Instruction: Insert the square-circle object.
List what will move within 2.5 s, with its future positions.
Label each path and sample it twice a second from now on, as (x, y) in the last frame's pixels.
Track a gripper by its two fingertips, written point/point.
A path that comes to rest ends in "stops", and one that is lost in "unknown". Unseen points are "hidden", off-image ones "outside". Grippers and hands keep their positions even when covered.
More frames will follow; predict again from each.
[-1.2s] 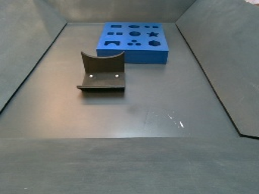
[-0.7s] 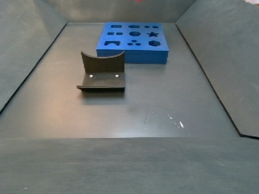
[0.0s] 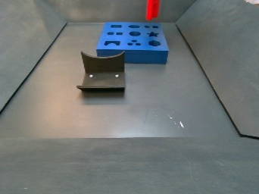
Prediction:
red square-circle peg: (153, 4) (154, 7) (154, 10) (154, 12) (154, 15) (155, 22)
robot gripper: outside (157, 4)/(156, 2) (156, 7)/(155, 4) (156, 9)/(155, 7) (155, 13)/(154, 11) (155, 21)/(155, 19)

